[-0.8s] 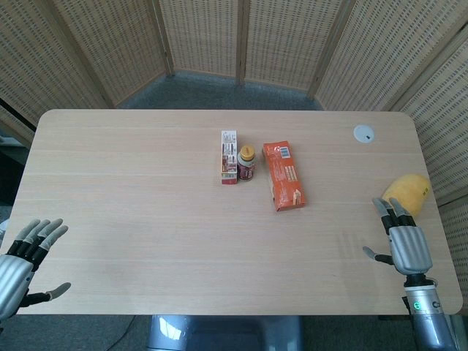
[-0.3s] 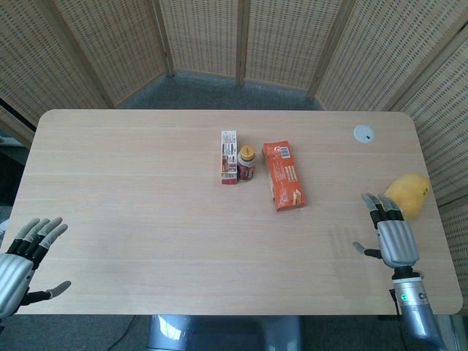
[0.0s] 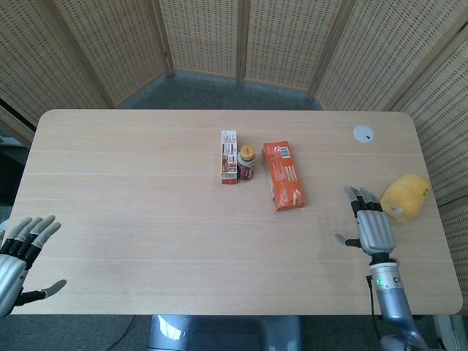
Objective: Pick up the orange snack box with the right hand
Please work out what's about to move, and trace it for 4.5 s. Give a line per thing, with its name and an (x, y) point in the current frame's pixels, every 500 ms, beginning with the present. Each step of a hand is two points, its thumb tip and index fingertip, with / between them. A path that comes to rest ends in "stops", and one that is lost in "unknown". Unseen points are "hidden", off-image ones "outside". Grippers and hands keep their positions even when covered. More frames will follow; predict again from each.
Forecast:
orange snack box: (284, 175) (284, 175) (284, 175) (284, 175) (284, 170) (287, 169) (288, 169) (288, 167) (288, 152) (288, 124)
left robot hand: (65, 282)/(60, 224) (63, 280)/(57, 223) (63, 280)/(57, 222) (64, 280)/(58, 222) (64, 280)/(58, 222) (67, 282)/(63, 225) (68, 281)/(64, 224) (69, 281)/(66, 224) (69, 282)/(66, 224) (72, 284)/(69, 227)
right robot hand: (336, 235)/(346, 187) (305, 219)/(317, 175) (281, 209)/(297, 169) (273, 206)/(291, 169) (289, 197)/(309, 158) (299, 195)/(318, 158) (301, 195)/(318, 159) (305, 193)/(318, 165) (306, 181)/(321, 152) (308, 159)/(325, 124)

